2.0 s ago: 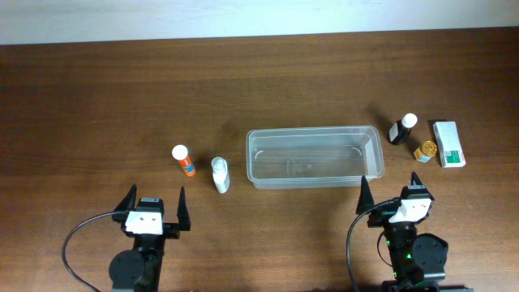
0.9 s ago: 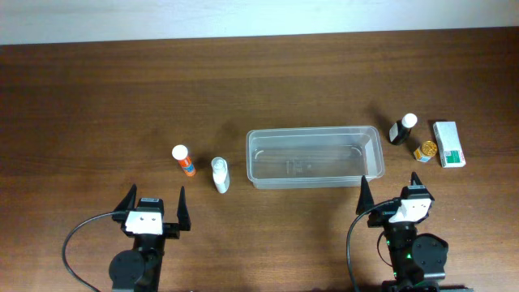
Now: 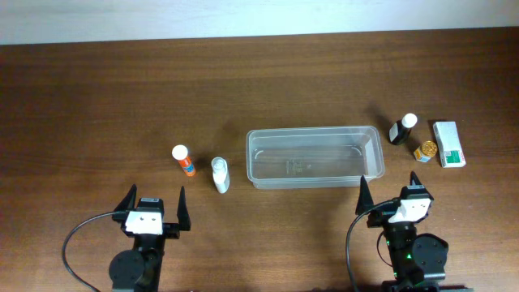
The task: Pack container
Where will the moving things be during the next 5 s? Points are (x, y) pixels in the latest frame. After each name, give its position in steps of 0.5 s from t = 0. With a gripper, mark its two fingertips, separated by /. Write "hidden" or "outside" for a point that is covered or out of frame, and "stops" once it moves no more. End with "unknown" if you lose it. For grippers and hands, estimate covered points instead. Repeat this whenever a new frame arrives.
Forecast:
dark bottle with white cap: (402, 130) (402, 130) (402, 130) (402, 130) (402, 130) (402, 130) (402, 130) (402, 130) (402, 130) (404, 129) (414, 111)
robot's right gripper: (364, 177)/(406, 175) (387, 162)/(439, 158) (447, 106)/(503, 112) (419, 96)/(462, 100) (389, 117)/(425, 117) (388, 120)/(417, 119) (390, 121)/(411, 120) (392, 120)/(409, 120) (395, 126)/(408, 126) (398, 128)/(405, 128) (410, 109)/(417, 110)

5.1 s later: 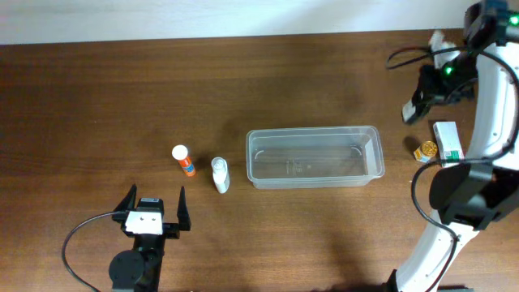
dark bottle with white cap: (416, 108) (382, 132) (360, 146) (359, 146) (360, 146) (357, 148) stops
robot's right gripper: (413, 101)/(420, 101) (372, 115)/(383, 115) (350, 142)/(360, 141) (354, 141)/(363, 141) (354, 143)/(363, 143) (349, 147)/(358, 147) (347, 143)/(359, 143) (353, 135)/(371, 135) (425, 109)/(453, 117) (424, 139)/(447, 155) (414, 144)/(433, 160)

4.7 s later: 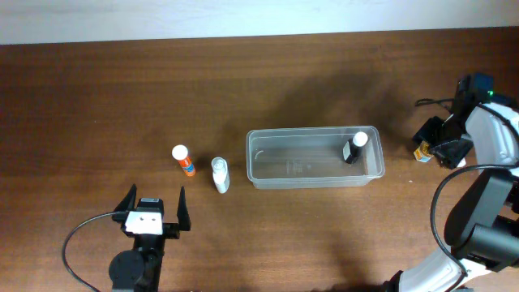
small jar with gold lid: (425, 152) (425, 152) (425, 152) (425, 152) (425, 152) (425, 152) (426, 152) (427, 149) (403, 144) (372, 138) (347, 142)
robot's right gripper: (417, 146)/(437, 162) (413, 142)/(432, 158) (413, 142)/(432, 157) (415, 141)/(432, 156) (416, 143)/(433, 157) (414, 146)/(430, 159) (417, 150)/(427, 158) (421, 147)/(429, 152) (428, 132)/(437, 138) (382, 122)/(393, 126) (330, 148)/(341, 149)

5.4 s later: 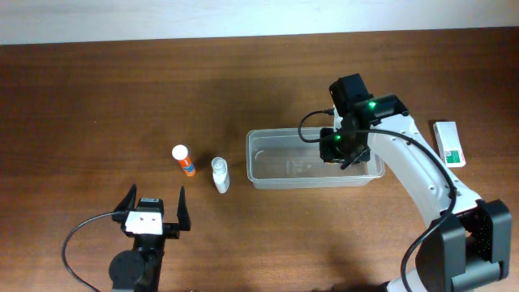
robot's right gripper: (326, 157)/(335, 158) (320, 163)/(331, 164) (317, 161)/(329, 162) (331, 124)/(348, 126) (421, 106)/(464, 109) (449, 117)/(489, 122) (430, 136)/(465, 141) (429, 142)/(463, 146) (427, 147)/(461, 151) (435, 149)/(460, 153) (439, 150)/(455, 153)

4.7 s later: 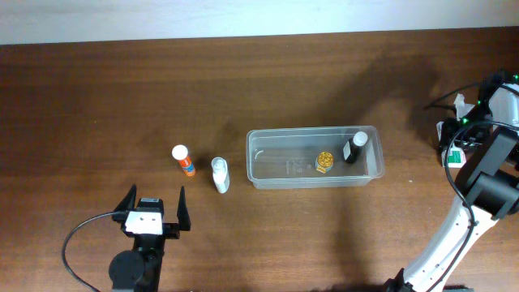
white and green Panadol box: (451, 144) (449, 144) (448, 144) (448, 144) (449, 133) (451, 120) (452, 107) (371, 127) (323, 144) (305, 156) (296, 161)
robot's right gripper: (440, 150)/(457, 153) (441, 140)/(457, 144) (454, 123)/(470, 128) (440, 140)/(458, 146) (435, 147)/(453, 153) (440, 148)/(451, 152) (439, 110)/(450, 115) (359, 113)/(372, 112) (307, 168)/(320, 162) (299, 158)/(312, 154) (299, 158)/(310, 150)

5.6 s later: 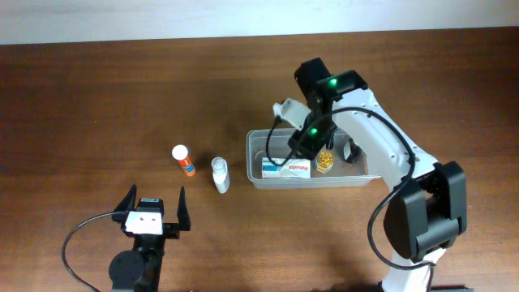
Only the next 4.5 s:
robot's left gripper: (137, 186)/(180, 188) (137, 186)/(180, 188) (137, 186)/(180, 188) (126, 172)/(176, 177) (141, 104)/(190, 120) (188, 109)/(229, 126) (206, 157)/(245, 167) (199, 162)/(239, 166) (201, 166)/(235, 169) (205, 166)/(231, 168)
robot's right gripper: (297, 155)/(309, 139) (402, 97)/(442, 109) (429, 113)/(466, 133) stops

